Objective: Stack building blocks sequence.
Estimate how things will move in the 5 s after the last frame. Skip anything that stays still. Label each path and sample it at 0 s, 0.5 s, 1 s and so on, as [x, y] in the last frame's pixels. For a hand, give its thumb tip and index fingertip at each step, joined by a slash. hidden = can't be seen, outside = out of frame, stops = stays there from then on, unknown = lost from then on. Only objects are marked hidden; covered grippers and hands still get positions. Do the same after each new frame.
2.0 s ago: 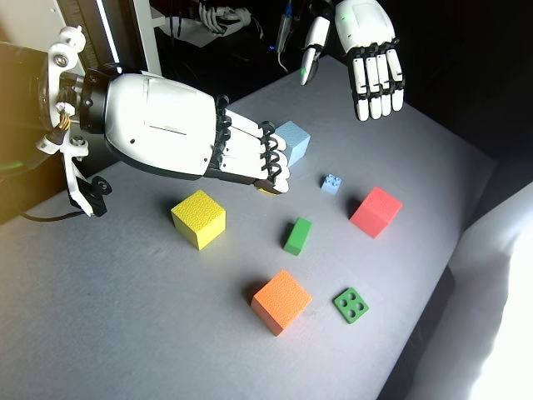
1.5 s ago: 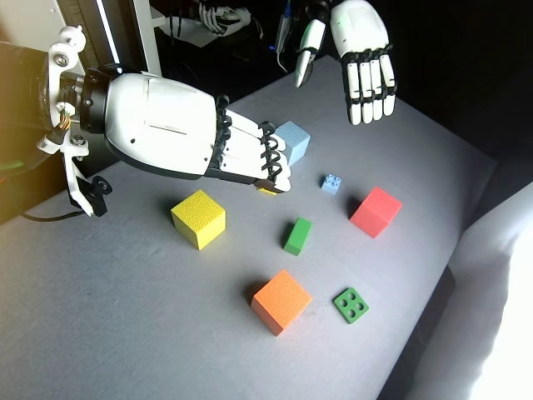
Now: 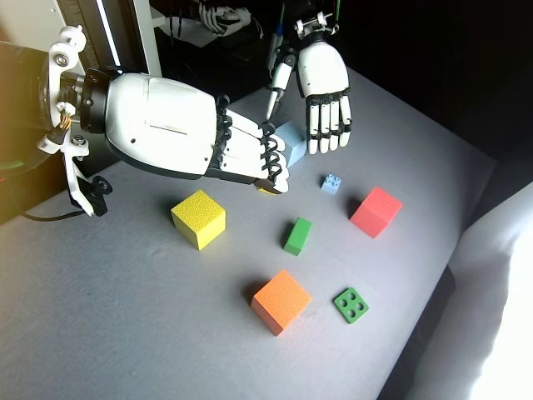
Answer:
light blue cube: [291, 142] [289, 142] [286, 141] [282, 139] [283, 139] [285, 140] [292, 147] [301, 155] [320, 166] [338, 177] [354, 183]
right robot hand: [268, 119]/[313, 152] [268, 122]/[309, 154] [268, 124]/[304, 155] [270, 126]/[300, 155] [271, 126]/[299, 154] [275, 125]/[299, 151] [282, 131]/[305, 159] [292, 138]/[314, 167] [311, 147]/[334, 178] [330, 157]/[355, 188] [346, 163]/[371, 196]

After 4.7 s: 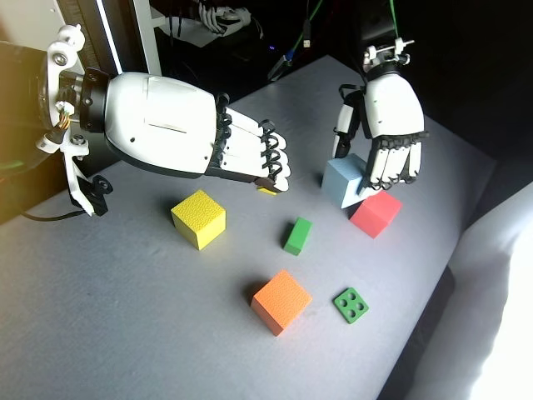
light blue cube: [346, 181] [362, 183] [374, 186] [381, 190] [386, 194] stops
right robot hand: [337, 161]/[363, 193] [354, 163]/[380, 197] [366, 166]/[392, 200] [373, 170]/[397, 206] [378, 174]/[402, 210] [379, 174]/[405, 211] [373, 174]/[405, 212] [371, 174]/[408, 214] [364, 171]/[408, 216] [361, 169]/[411, 219] [356, 166]/[419, 223]

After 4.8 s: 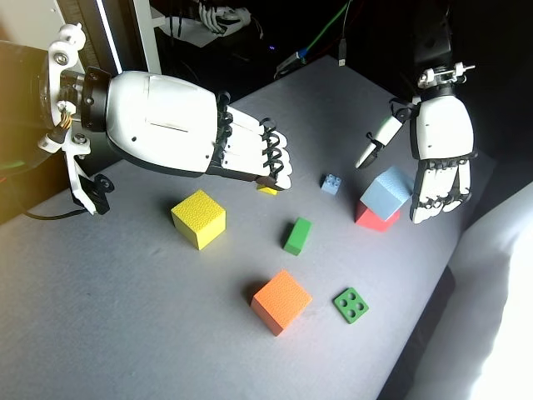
left robot hand: [217, 128]/[286, 143] [219, 132]/[288, 149] [213, 147]/[280, 162] [207, 163]/[272, 175] [201, 179]/[264, 191] [195, 192]/[257, 210] [189, 194]/[251, 214] [190, 195]/[252, 221] [192, 196]/[252, 227] [190, 196]/[248, 228] [184, 201]/[227, 224]
right robot hand: [358, 167]/[416, 222] [354, 166]/[425, 224] [358, 160]/[429, 211] [362, 154]/[434, 197] [364, 146]/[435, 182] [355, 130]/[416, 163] [326, 114]/[370, 155] [310, 103]/[340, 147] [303, 94]/[324, 139] stops

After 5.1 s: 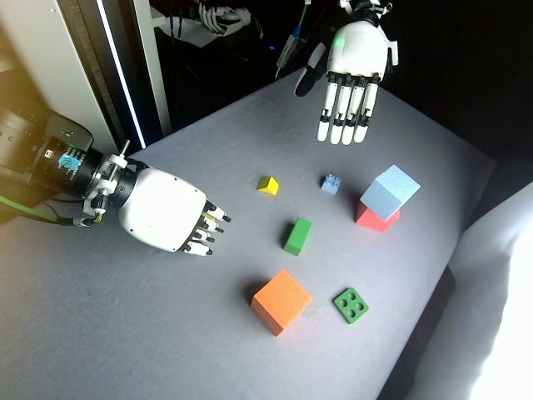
large yellow cube: [193, 219] [232, 206] hidden hidden hidden hidden [294, 278] [293, 279] [301, 281] stops
left robot hand: [183, 202]/[223, 223] [225, 182]/[265, 192] [273, 196]/[314, 211] [321, 210]/[362, 231] [313, 240]/[358, 266] [304, 263]/[350, 294] [290, 257]/[333, 296] [289, 258]/[331, 298] [296, 250]/[354, 312] [304, 237]/[371, 319] [307, 228]/[389, 323]

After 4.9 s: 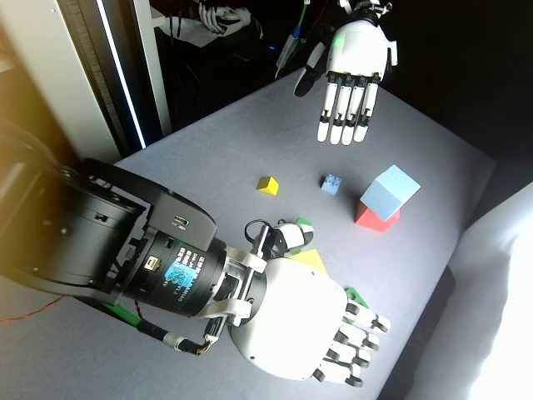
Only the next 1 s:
left robot hand: [310, 234]/[387, 327] [298, 202]/[396, 304] [262, 218]/[357, 265]

